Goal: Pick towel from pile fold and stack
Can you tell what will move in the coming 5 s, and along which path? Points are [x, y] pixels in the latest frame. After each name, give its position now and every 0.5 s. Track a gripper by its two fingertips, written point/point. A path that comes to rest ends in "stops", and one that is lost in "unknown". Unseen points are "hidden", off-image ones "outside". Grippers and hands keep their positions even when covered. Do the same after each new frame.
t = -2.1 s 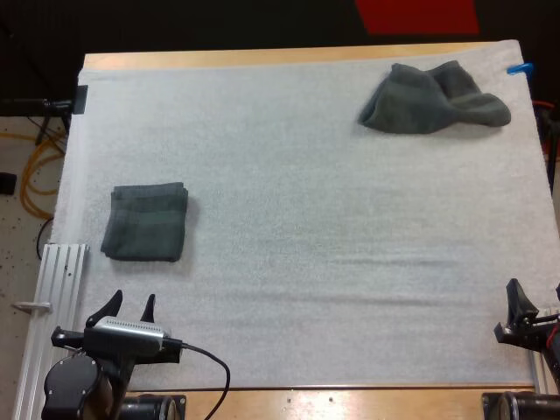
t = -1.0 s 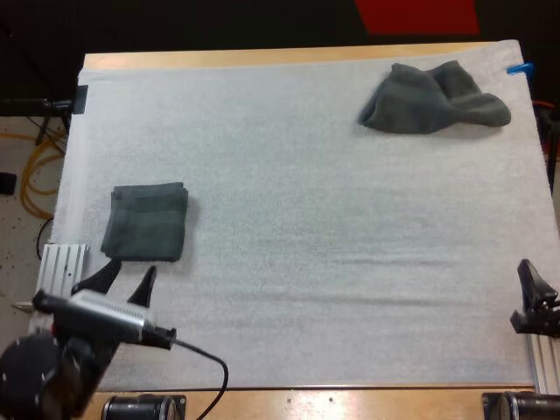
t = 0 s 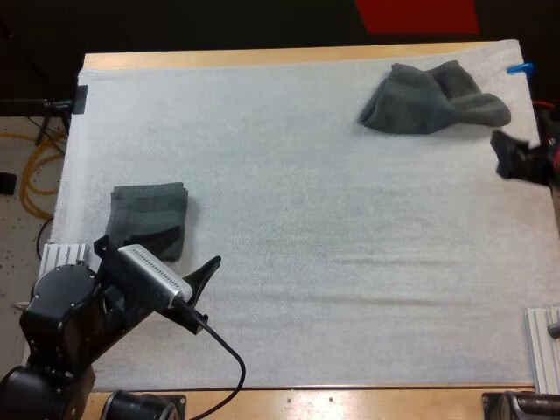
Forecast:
dark green towel: [431, 101] [431, 101] [431, 101] [431, 99] [431, 96] [435, 88] [411, 158] [370, 236] [338, 237] [308, 217] [296, 210]
robot's left gripper: [180, 234]/[216, 259] [180, 231]/[216, 256] [180, 232]/[216, 255] [190, 239]/[222, 260] [190, 240]/[223, 261] [190, 240]/[223, 261] [190, 240]/[223, 261] [191, 272]/[223, 289] stops
robot's right gripper: [496, 139]/[552, 118] [459, 119]/[510, 106] [442, 104]/[489, 91] [439, 122]/[480, 112] [458, 125]/[459, 124] [470, 61]/[472, 61] [438, 132]/[439, 131] [379, 232]/[380, 231] [325, 197]/[326, 196] [285, 156]/[313, 138] [314, 167]/[347, 140]

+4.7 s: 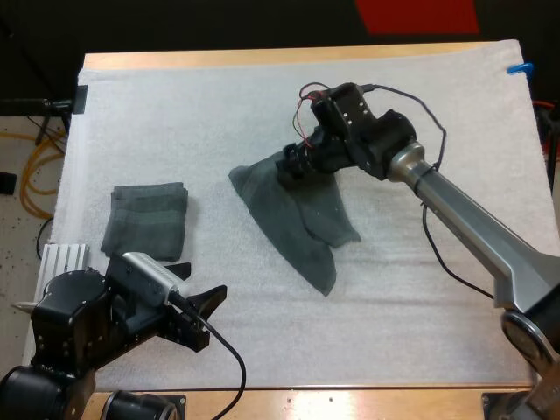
dark green towel: [296, 210] [296, 210] [296, 210] [296, 210] [296, 210] [296, 210] [297, 210] [328, 216] [353, 222] stops
robot's left gripper: [191, 272]/[223, 289] [191, 272]/[223, 289] [191, 272]/[223, 289] [191, 272]/[223, 289] [191, 272]/[223, 289] [191, 272]/[223, 289] [191, 272]/[223, 289] [203, 279]/[231, 300] [254, 278]/[278, 309] [318, 273]/[340, 302] [332, 283]/[354, 312]
robot's right gripper: [291, 164]/[323, 142] [334, 169]/[370, 140] [387, 193]/[426, 169] [406, 210]/[440, 211] [371, 222]/[396, 234] [341, 218]/[361, 230] [362, 223]/[362, 223] [428, 230]/[428, 230] [455, 238]/[455, 238] stops

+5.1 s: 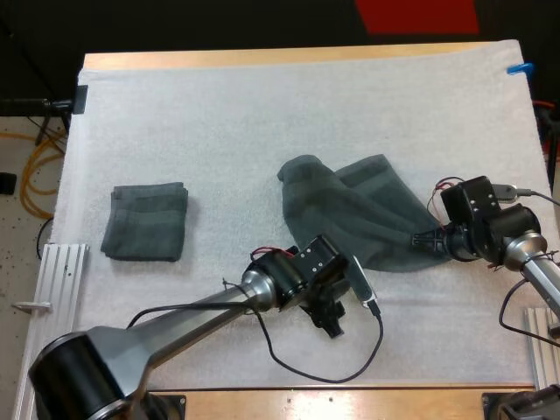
dark green towel: [354, 224] [355, 225] [356, 226] [356, 227] [374, 218] [368, 215] [343, 260] [331, 277] [328, 263] [329, 246] [327, 239]
robot's left gripper: [329, 284]/[351, 311] [339, 279]/[359, 305] [335, 287]/[349, 305] [340, 296]/[340, 296] [357, 248]/[358, 249] [313, 194]/[313, 194] [271, 246]/[272, 246] [279, 253]/[279, 254] [272, 188]/[272, 188] [276, 180]/[277, 180] [266, 164]/[279, 173]
robot's right gripper: [457, 241]/[457, 241] [458, 244]/[458, 244] [458, 244]/[458, 244] [458, 244]/[458, 244] [464, 228]/[464, 228] [459, 158]/[459, 158] [444, 235]/[444, 235] [415, 245]/[415, 245] [395, 184]/[395, 184] [390, 168]/[390, 168] [387, 158]/[402, 157]

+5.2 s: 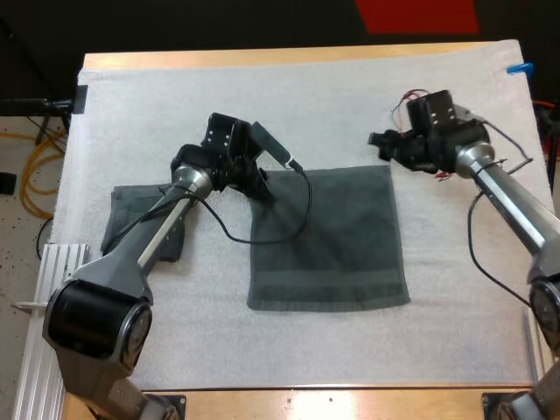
dark green towel: [326, 238] [326, 238] [326, 238] [326, 238] [326, 238] [326, 238] [326, 238] [329, 242] [333, 246] stops
robot's left gripper: [253, 155]/[272, 167] [221, 121]/[247, 133] [176, 187]/[206, 199] [146, 264]/[183, 277] [177, 303]/[215, 312] [208, 306]/[240, 309] [209, 303]/[241, 307] [209, 303]/[241, 307] [227, 307]/[255, 308] [255, 288]/[281, 284] [277, 314]/[304, 310]
robot's right gripper: [387, 149]/[421, 148] [412, 130]/[452, 121] [461, 166]/[509, 154] [470, 270]/[522, 256] [439, 304]/[482, 295] [399, 295]/[432, 298] [389, 291]/[412, 297] [403, 298]/[404, 298] [427, 307]/[429, 307] stops

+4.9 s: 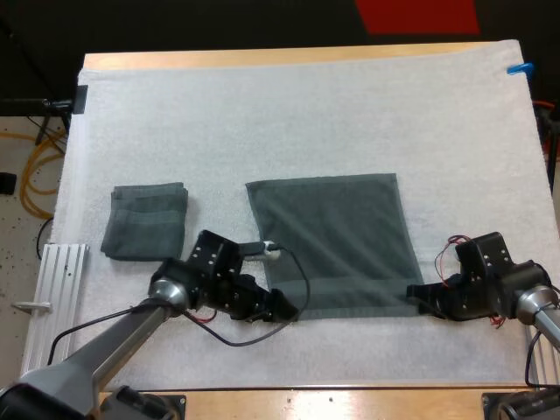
dark green towel: [335, 247] [335, 247] [335, 255] [336, 268] [333, 258] [332, 247] stops
robot's left gripper: [277, 312]/[303, 308] [284, 313]/[309, 308] [298, 311]/[299, 311] [284, 334]/[284, 333] [285, 285]/[286, 285] [281, 256]/[281, 256] [280, 246]/[280, 246] [277, 239]/[288, 227] [269, 200]/[281, 198] [219, 230]/[245, 237] [189, 276]/[222, 285]
robot's right gripper: [428, 307]/[429, 307] [428, 307]/[429, 307] [428, 308]/[429, 308] [428, 318]/[430, 318] [398, 271]/[399, 271] [393, 235]/[394, 235] [402, 229]/[403, 229] [384, 200]/[406, 206] [387, 194]/[418, 187] [414, 211]/[454, 199] [428, 216]/[480, 200]

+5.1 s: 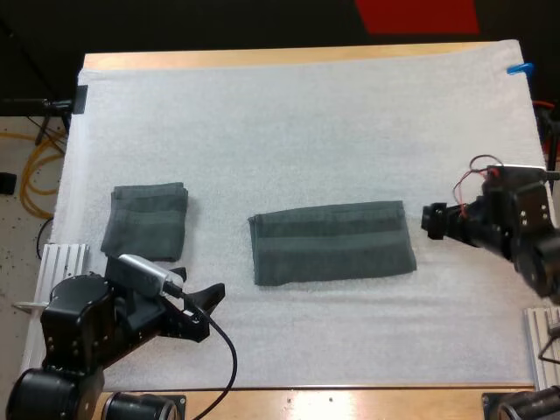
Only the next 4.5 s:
dark green towel: [332, 243] [332, 243] [332, 243] [332, 243] [352, 246] [387, 249] [398, 244] [374, 250] [365, 250] [365, 251]
robot's left gripper: [188, 276]/[221, 286] [201, 289]/[230, 302] [201, 294]/[230, 306] [201, 294]/[230, 306] [201, 294]/[230, 307] [205, 296]/[233, 310] stops
robot's right gripper: [431, 217]/[482, 204] [427, 219]/[464, 217] [406, 226]/[437, 228] [378, 230]/[406, 232] [391, 243]/[395, 243] [457, 245]/[457, 244] [444, 226]/[445, 226] [372, 245]/[372, 245] [358, 243]/[358, 243] [344, 247]/[358, 244]

